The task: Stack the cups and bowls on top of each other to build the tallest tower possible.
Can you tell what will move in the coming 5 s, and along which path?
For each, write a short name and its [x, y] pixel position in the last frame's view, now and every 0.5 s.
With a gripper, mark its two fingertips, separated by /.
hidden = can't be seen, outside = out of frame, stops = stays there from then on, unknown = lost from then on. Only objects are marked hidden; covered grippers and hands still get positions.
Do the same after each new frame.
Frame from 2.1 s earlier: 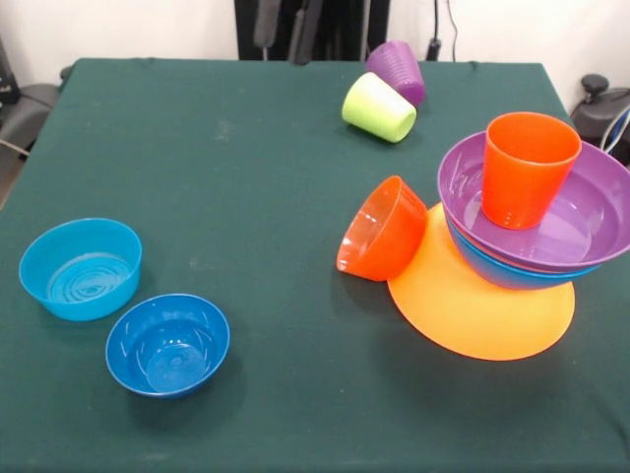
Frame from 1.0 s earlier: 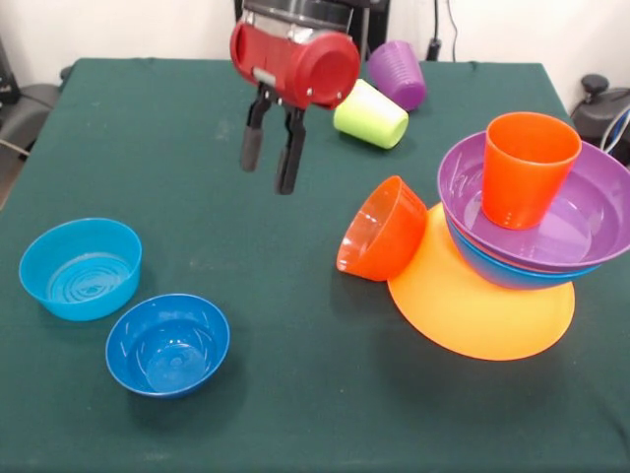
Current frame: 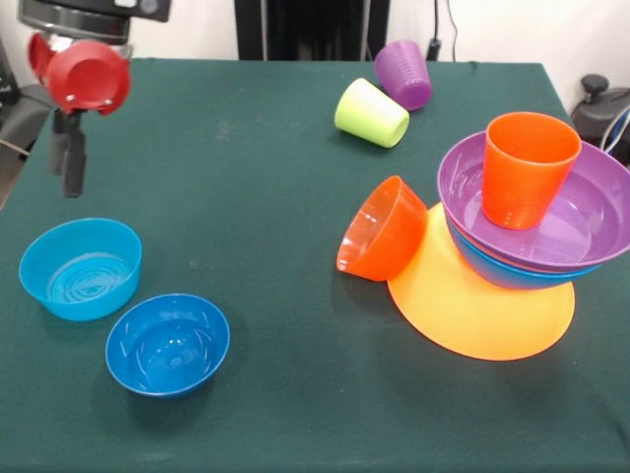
gripper: [68, 191]/[57, 174] [73, 208]/[59, 191] [119, 235]/[102, 218] [136, 242]/[118, 226] [148, 245]/[129, 229] [193, 259]/[169, 244] [207, 274]/[182, 258] [190, 296]/[167, 279] [179, 313]/[159, 296] [175, 319]/[157, 301] [175, 320]/[157, 303]

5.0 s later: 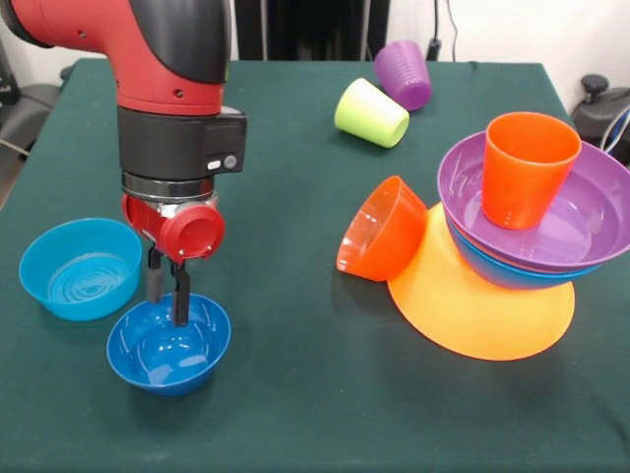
gripper: [175, 320]/[157, 303] [170, 319]/[152, 301] [147, 311]/[129, 293] [137, 307]/[120, 290] [155, 306]/[139, 288] [199, 301]/[183, 283] [210, 299]/[195, 281] [209, 299]/[194, 282] [202, 297]/[189, 279] [162, 301]/[153, 283] [160, 313]/[153, 296]

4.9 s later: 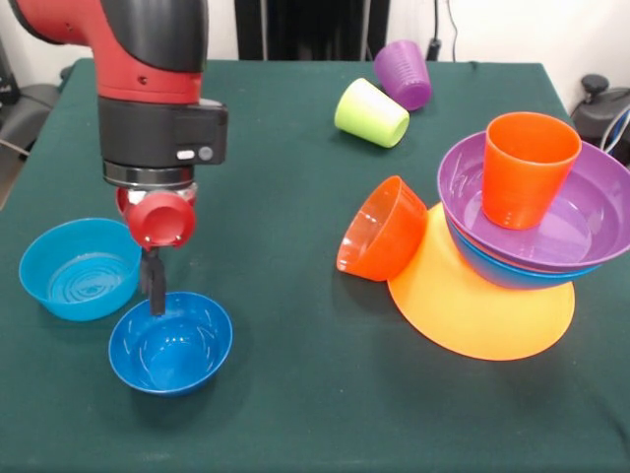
dark blue bowl: [171, 344] [174, 338] [211, 339] [229, 331] [229, 304] [269, 260] [304, 196] [371, 127] [470, 79] [589, 52] [628, 39]
gripper: [152, 309]/[145, 292] [194, 322]/[186, 305] [208, 323]/[208, 323] [227, 325]/[227, 325] [221, 294]/[221, 294] [258, 248]/[258, 248] [289, 196]/[289, 196] [349, 120]/[349, 120] [458, 71]/[458, 71] [591, 39]/[591, 39] outside

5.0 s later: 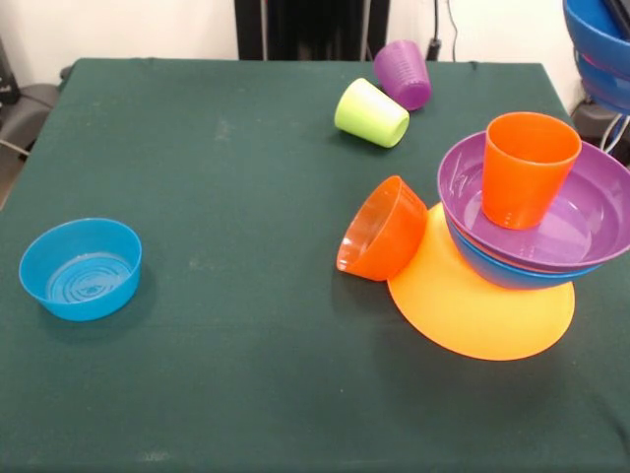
dark blue bowl: [628, 39] [628, 64] [624, 93] [613, 88] [591, 87] [575, 95] [574, 100] [576, 97] [571, 88] [567, 75] [564, 78]
orange cup: [528, 169] [528, 169] [528, 169] [528, 169] [528, 169] [529, 168] [545, 164] [547, 164] [532, 170] stops
gripper: outside outside [615, 80]/[615, 80] [601, 76]/[601, 76] [580, 73]/[580, 73] [555, 86]/[555, 86] [554, 92]/[554, 92] [555, 95]/[555, 95] [553, 80]/[553, 80] [547, 63]/[547, 63] [544, 69]/[544, 69]

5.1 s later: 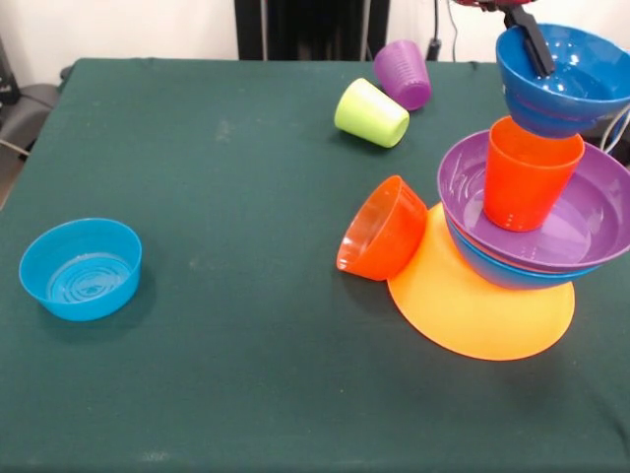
dark blue bowl: [563, 80] [563, 91] [549, 101] [531, 109] [531, 109] [531, 109] [531, 109] [531, 107] [537, 102] [554, 97] [571, 91]
gripper: [544, 71]/[544, 71] [543, 83]/[543, 83] [527, 93]/[527, 93] [505, 102]/[505, 102] [505, 102]/[505, 102] [505, 102]/[505, 102] [506, 102]/[506, 102] [508, 99]/[508, 99] [511, 94]/[511, 94] [528, 89]/[528, 89] [550, 83]/[550, 83]

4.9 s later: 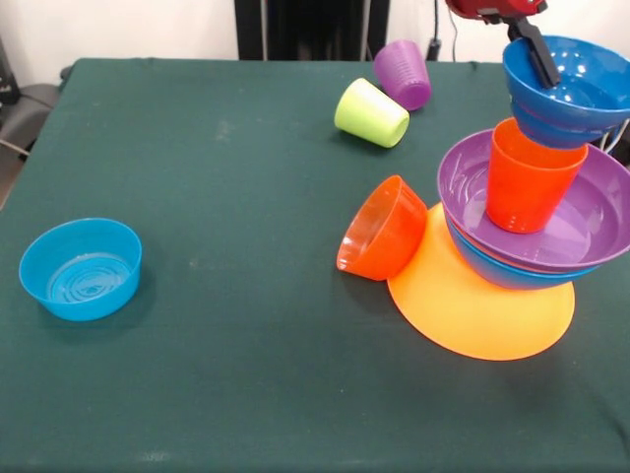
dark blue bowl: [571, 91] [573, 91] [571, 92] [571, 92] [568, 96] [569, 96] [566, 99] [555, 115] [555, 115] [556, 116] [561, 119]
gripper: [548, 82]/[548, 82] [551, 83]/[551, 83] [549, 83]/[549, 83] [548, 83]/[548, 83] [544, 88]/[544, 88] [544, 87]/[544, 87] [545, 87]/[544, 87] [560, 96]/[530, 93] [559, 102]/[531, 98] [550, 87]/[520, 86] [560, 52]/[525, 57]

